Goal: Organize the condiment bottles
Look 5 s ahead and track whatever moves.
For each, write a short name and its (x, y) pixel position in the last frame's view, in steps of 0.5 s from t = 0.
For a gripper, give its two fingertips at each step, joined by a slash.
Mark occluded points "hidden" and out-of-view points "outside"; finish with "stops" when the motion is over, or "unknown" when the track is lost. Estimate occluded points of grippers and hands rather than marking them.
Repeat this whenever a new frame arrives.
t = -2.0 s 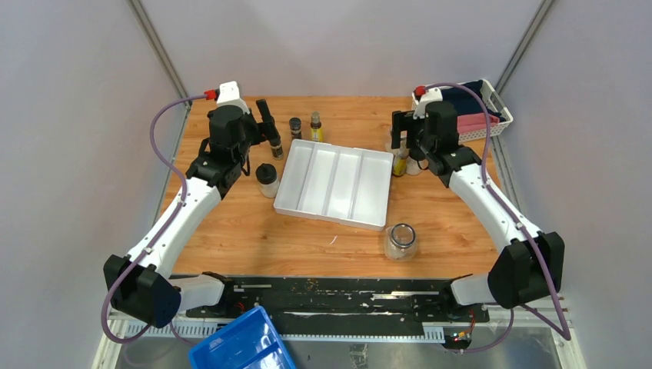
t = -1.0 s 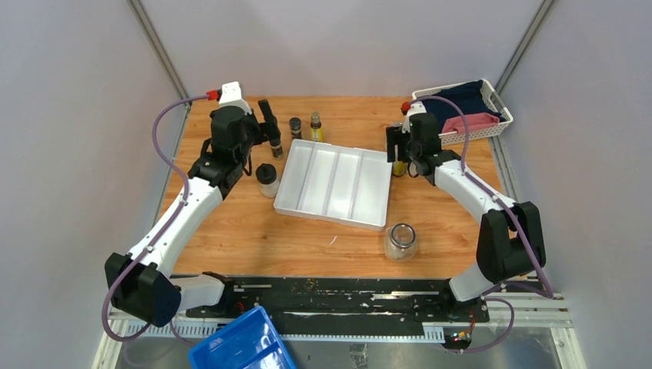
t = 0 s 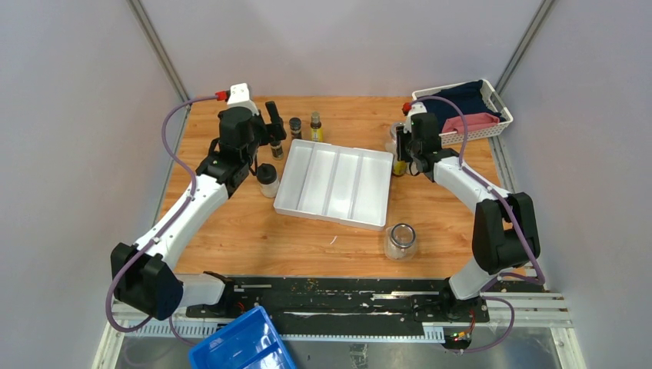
yellow oil bottle with tan cap: (400, 161) (402, 160) (403, 158) (401, 153) (391, 150) (370, 151) (350, 152) (346, 154) stops
robot's right gripper: (400, 149)/(408, 148) (402, 149)/(410, 147) (402, 147)/(410, 146) (403, 140)/(411, 139) (393, 136)/(401, 134) (368, 140)/(376, 137) (348, 142)/(355, 138) (343, 146)/(350, 142) (341, 150)/(347, 145) stops

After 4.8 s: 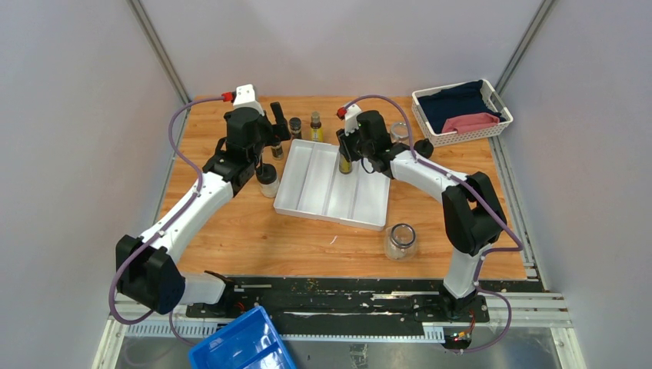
robot's left gripper: (256, 126)/(286, 120) (256, 126)/(286, 120) (257, 121)/(287, 115) (251, 104)/(282, 97) (244, 93)/(272, 84) (249, 103)/(276, 94) (254, 103)/(282, 96) stops
robot's right gripper: (340, 150)/(347, 145) (334, 151)/(353, 139) (325, 126)/(347, 112) (313, 89)/(332, 79) (313, 95)/(333, 86) (310, 118)/(326, 106) (308, 123)/(323, 111) (308, 118)/(320, 108) (309, 122)/(319, 114) stops

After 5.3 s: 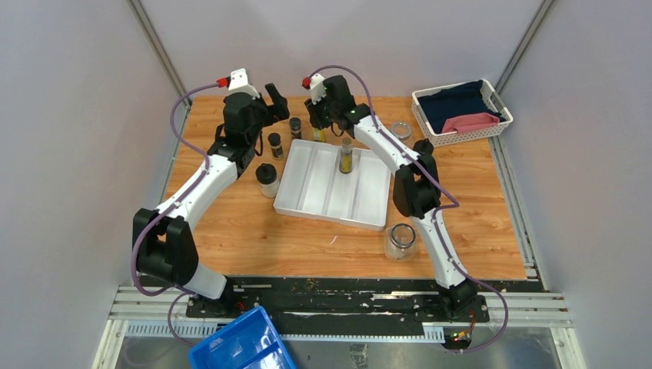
small bottle with yellow label: (319, 126) (318, 119) (318, 123) (324, 144) (335, 171) (340, 180) (339, 179) (337, 185) stops
robot's left gripper: (258, 107)/(285, 99) (258, 107)/(285, 99) (252, 109)/(279, 101) (249, 118)/(276, 109) (252, 122)/(279, 113) (255, 123)/(282, 114) (256, 124)/(283, 115) (257, 124)/(284, 116) stops
robot's right gripper: (312, 121)/(317, 116) (312, 109)/(318, 104) (313, 101)/(320, 95) (316, 136)/(322, 129) (331, 168)/(337, 162) (335, 173)/(342, 167) (335, 171)/(342, 166) (334, 178)/(341, 173) (334, 178)/(341, 174) (335, 177)/(341, 172) (331, 181)/(344, 171)

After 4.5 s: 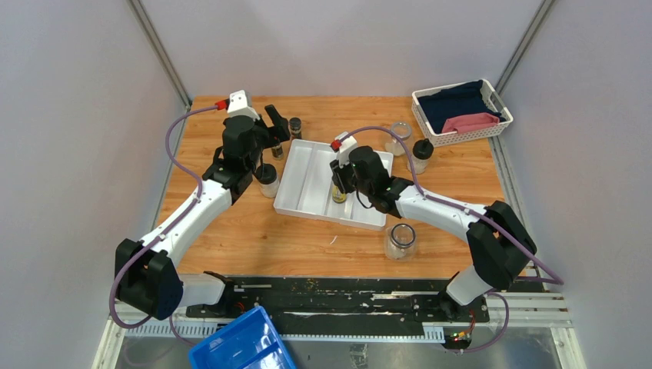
robot's left gripper: (259, 127)/(286, 119) (260, 127)/(286, 119) (260, 127)/(286, 119) (258, 126)/(286, 118) (261, 124)/(289, 119) (268, 125)/(295, 121) (271, 124)/(299, 121) (283, 127)/(309, 124) (287, 121)/(313, 118) (292, 112)/(318, 109) (293, 109)/(319, 106)
robot's right gripper: (335, 177)/(341, 172) (330, 181)/(345, 171) (328, 176)/(344, 166) (325, 158)/(342, 145) (349, 141)/(373, 129) (391, 128)/(423, 124) (385, 127)/(412, 125) (394, 121)/(421, 120) (391, 123)/(417, 120) (394, 126)/(419, 122) (391, 133)/(415, 130)

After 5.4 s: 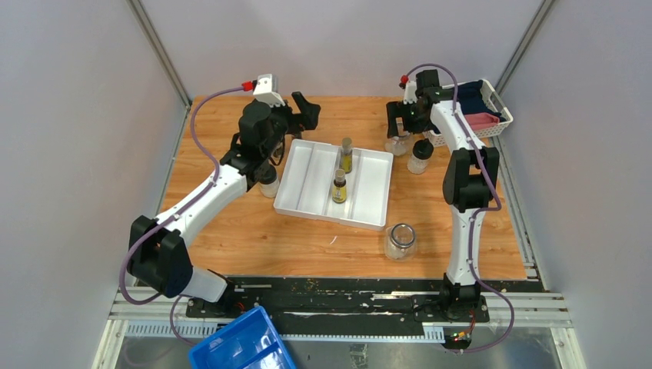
clear glass jar: (398, 140) (397, 139) (397, 139) (396, 137) (396, 135) (392, 133) (387, 134) (382, 145) (383, 153) (378, 157) (379, 164)
robot's left gripper: (293, 109)/(319, 106) (294, 109)/(320, 106) (294, 108)/(320, 105) (294, 109)/(320, 106) (294, 109)/(320, 106) (295, 110)/(321, 107) (295, 110)/(321, 107) (290, 117)/(316, 115) stops
robot's right gripper: (389, 136)/(412, 133) (391, 131)/(408, 129) (391, 132)/(407, 129) (390, 128)/(407, 125) (388, 124)/(406, 120) (385, 123)/(403, 119) (380, 117)/(399, 114) (372, 138)/(393, 135) (375, 140)/(396, 142) (370, 142)/(391, 145) (372, 150)/(392, 155)

